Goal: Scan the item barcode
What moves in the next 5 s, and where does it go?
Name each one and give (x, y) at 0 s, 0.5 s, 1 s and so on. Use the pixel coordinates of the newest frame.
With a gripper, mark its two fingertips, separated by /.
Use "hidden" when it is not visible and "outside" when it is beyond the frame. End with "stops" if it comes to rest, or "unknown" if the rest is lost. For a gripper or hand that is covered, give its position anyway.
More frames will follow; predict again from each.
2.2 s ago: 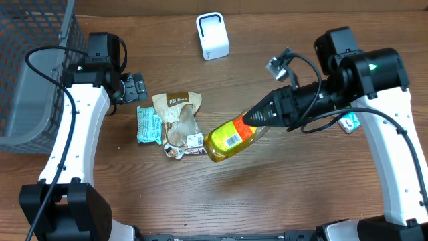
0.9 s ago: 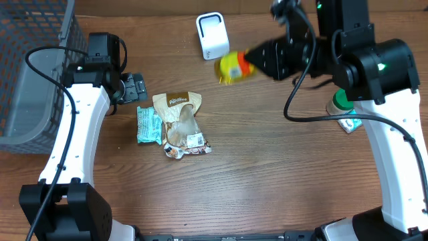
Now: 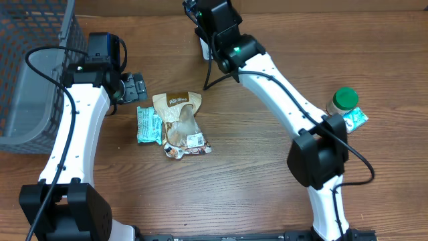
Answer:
yellow liquid bottle: hidden (218, 9) (222, 13) (225, 19) hidden hidden hidden (320, 92) stops
robot's right gripper: (212, 15)/(220, 9) (212, 15)/(219, 9) (217, 21)/(223, 15) (220, 27)/(226, 21) (290, 36)/(300, 33) (317, 72)/(326, 72) (319, 80)/(329, 80) (310, 82)/(339, 82) (309, 59)/(342, 60) (280, 62)/(312, 58) (269, 70)/(301, 68)

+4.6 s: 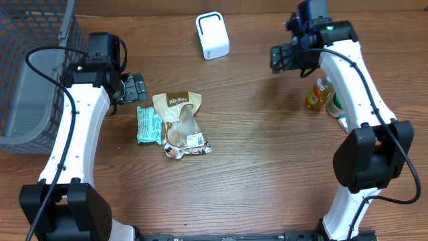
robot's right gripper: (273, 66)/(305, 61) (275, 68)/(308, 67) (335, 58)/(373, 72) (358, 69)/(395, 89) stops

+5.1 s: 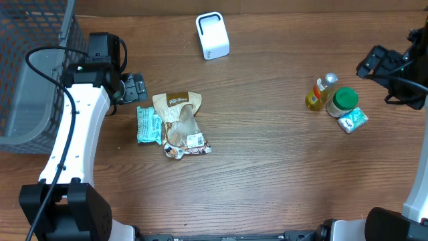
beige and brown snack pouch: (181, 125) (181, 125) (181, 125) (181, 125) (181, 125) (181, 125) (186, 126) (195, 127) stops
robot's left gripper: (104, 102)/(138, 93) (104, 102)/(138, 93) (100, 89)/(134, 82) (146, 94)/(150, 93) (179, 119)/(179, 119) (183, 121)/(183, 121) (187, 130)/(187, 130) (206, 130)/(206, 130) (183, 104)/(198, 103) (164, 99)/(185, 103) (165, 103)/(186, 108)

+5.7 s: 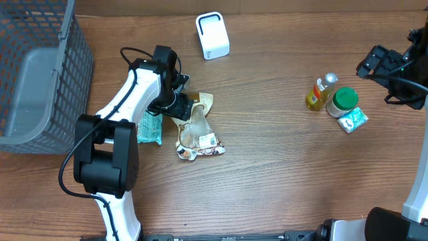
robot's left gripper: (167, 113)/(189, 118) (169, 114)/(195, 121) (174, 114)/(199, 116) (179, 115)/(204, 116) (190, 118)/(215, 122) (195, 110)/(213, 110) (213, 123)/(214, 123) (209, 122)/(210, 122) (210, 120)/(211, 120) (210, 128)/(210, 128) (208, 115)/(213, 116)

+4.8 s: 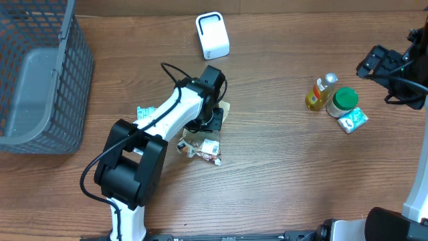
beige and brown snack pouch: (203, 131) (202, 131) (202, 131) (203, 130) (204, 129) (204, 125) (207, 117) (215, 107) (219, 98) (221, 97) (224, 97)
robot's left gripper: (208, 129)/(209, 129) (191, 109)/(212, 111) (183, 112)/(208, 117) (183, 115)/(209, 121) (188, 120)/(209, 124) (196, 121)/(207, 123) (196, 105)/(204, 105) (207, 100)/(214, 100) (212, 91)/(216, 90) stops

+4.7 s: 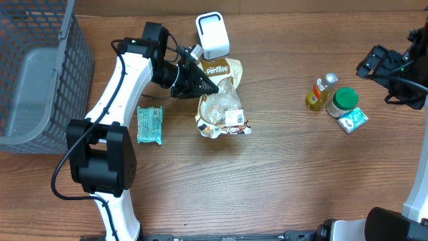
beige and brown snack pouch: (221, 98) (226, 94) (235, 63) (226, 37) (217, 10) (213, 10) (211, 14) (211, 18) (213, 20) (214, 32) (214, 44)
robot's left gripper: (213, 93)/(216, 91) (218, 90)/(221, 88) (225, 52)/(227, 50) outside outside outside outside/(218, 3) (213, 7)/(217, 10) (216, 10)/(220, 12) (211, 7)/(216, 9) (207, 42)/(214, 43)

